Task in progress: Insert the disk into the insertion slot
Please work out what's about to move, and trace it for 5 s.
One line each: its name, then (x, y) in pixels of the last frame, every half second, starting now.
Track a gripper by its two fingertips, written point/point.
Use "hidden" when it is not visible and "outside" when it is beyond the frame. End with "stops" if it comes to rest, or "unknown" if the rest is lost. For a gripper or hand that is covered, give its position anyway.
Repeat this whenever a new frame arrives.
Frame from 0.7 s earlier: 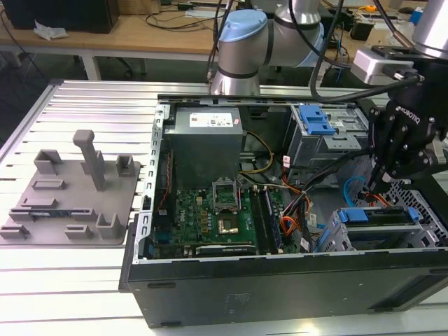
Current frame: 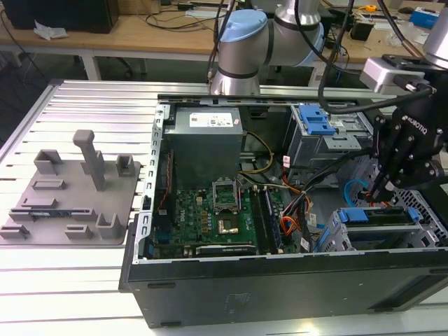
gripper: (379, 195)/(381, 198) (383, 194)/(385, 197) (382, 196)/(384, 199) (385, 198)/(387, 201) (385, 199)/(387, 202) (386, 201)/(388, 204) (387, 202)/(389, 205) (387, 203)/(389, 207) (385, 205)/(387, 209) (381, 208)/(384, 212) (381, 198)/(388, 210)

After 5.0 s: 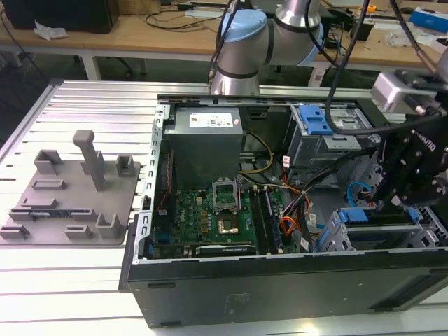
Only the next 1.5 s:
gripper: (381, 198)/(388, 210) (390, 186)/(394, 193) (394, 188)/(394, 188) (394, 188)/(394, 188)

